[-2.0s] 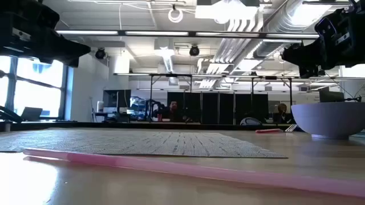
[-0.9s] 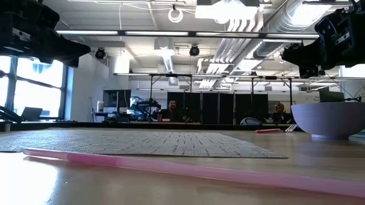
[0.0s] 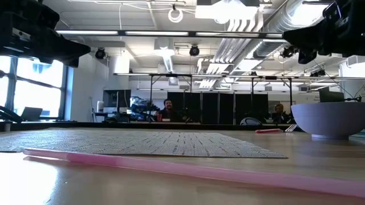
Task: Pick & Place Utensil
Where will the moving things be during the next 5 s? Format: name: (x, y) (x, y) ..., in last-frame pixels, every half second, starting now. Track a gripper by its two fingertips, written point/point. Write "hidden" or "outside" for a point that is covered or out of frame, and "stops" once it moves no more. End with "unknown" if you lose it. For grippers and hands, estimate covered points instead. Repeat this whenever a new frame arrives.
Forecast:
white bowl: (331, 120) (331, 120) (331, 120) (331, 120) (331, 120) (331, 120) (331, 120) (331, 120) (333, 120) (332, 120) (318, 105)
robot's right gripper: (281, 34)/(281, 35) (278, 25)/(278, 26) (257, 55)/(258, 56) (284, 70)/(285, 70) (295, 97)/(307, 96) (297, 117)/(309, 117) (298, 117)/(304, 117) (305, 117)/(309, 117) (302, 113)/(305, 113) (304, 113)/(305, 113) (291, 96)/(291, 96)

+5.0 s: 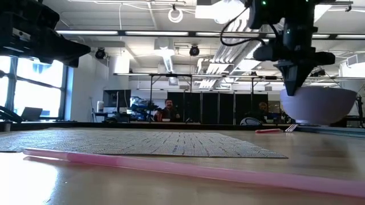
white bowl: (318, 105) (259, 99) (186, 102) (126, 102) (107, 100) (108, 103) (112, 105) (114, 106) (111, 109) (107, 113) (109, 113)
robot's right gripper: (291, 96)/(291, 96) (240, 92)/(241, 92) (183, 89)/(183, 89) (140, 95)/(139, 95) (133, 100)/(133, 100) (133, 99)/(132, 99) (133, 99)/(132, 99) (131, 99)/(130, 98) (126, 96)/(125, 96) (127, 96)/(122, 94) (132, 39)/(133, 40)

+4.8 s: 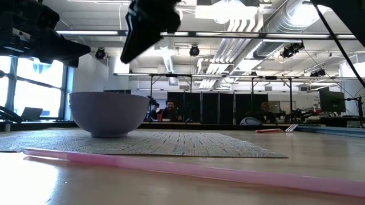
red-handled fork: (277, 130) (277, 130) (277, 130) (277, 130) (277, 130) (276, 130) (278, 130) (276, 130) (259, 130) (243, 129) (234, 130)
robot's right gripper: (123, 61)/(122, 60) (167, 52)/(168, 53) (220, 76)/(220, 76) (264, 110)/(264, 108) (281, 123)/(278, 122) (277, 134)/(274, 133) (276, 135)/(275, 134) (275, 136)/(274, 135) (259, 132)/(259, 132) (231, 130)/(231, 129) (228, 130)/(228, 130)

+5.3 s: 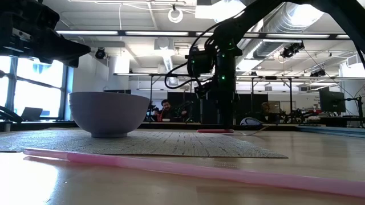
red-handled fork: (233, 131) (233, 131) (232, 131) (232, 131) (228, 118) (172, 84) (139, 70) (107, 84) (101, 93) (95, 104) (95, 104)
robot's right gripper: (226, 130)/(227, 130) (227, 131)/(230, 130) (226, 137)/(228, 136) (226, 137)/(227, 137) (220, 121)/(221, 120) (163, 80)/(165, 81) (124, 47)/(126, 48) (99, 79)/(102, 81) (95, 87)/(100, 89) (98, 86)/(103, 88) (153, 75)/(156, 77)

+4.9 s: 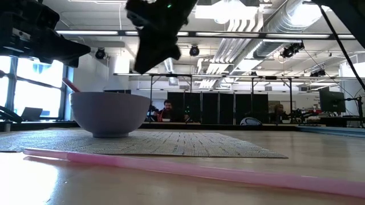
wooden-handled spoon: hidden hidden hidden hidden hidden hidden (361, 147) (344, 145) (325, 144) (264, 109) (198, 79)
robot's right gripper: (135, 72)/(139, 74) (257, 82)/(259, 83) outside outside outside outside (364, 155)/outside (331, 160)/(336, 159) (304, 148)/(307, 148) (244, 109)/(247, 109) (179, 62)/(182, 64)

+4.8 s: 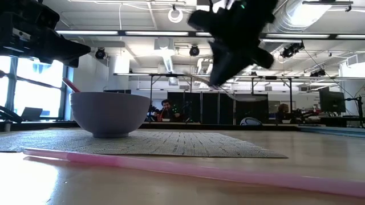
wooden-handled spoon: (226, 90) (155, 63) (113, 93) (106, 105) (106, 108) stops
robot's left gripper: (88, 49)/(88, 49) (89, 49)/(88, 49) (89, 49)/(89, 49) (89, 50)/(89, 49) (89, 50)/(89, 50) (89, 50)/(89, 50) (89, 43)/(89, 43) (81, 16)/(81, 16) outside outside outside
robot's right gripper: (210, 87)/(213, 88) (144, 59)/(147, 61) (104, 87)/(108, 89) (97, 94)/(103, 96) (91, 90)/(100, 92) (115, 84)/(122, 86) (131, 53)/(133, 55) (149, 57)/(148, 56) (167, 63)/(166, 61) (167, 59)/(167, 57) (166, 58)/(166, 56)

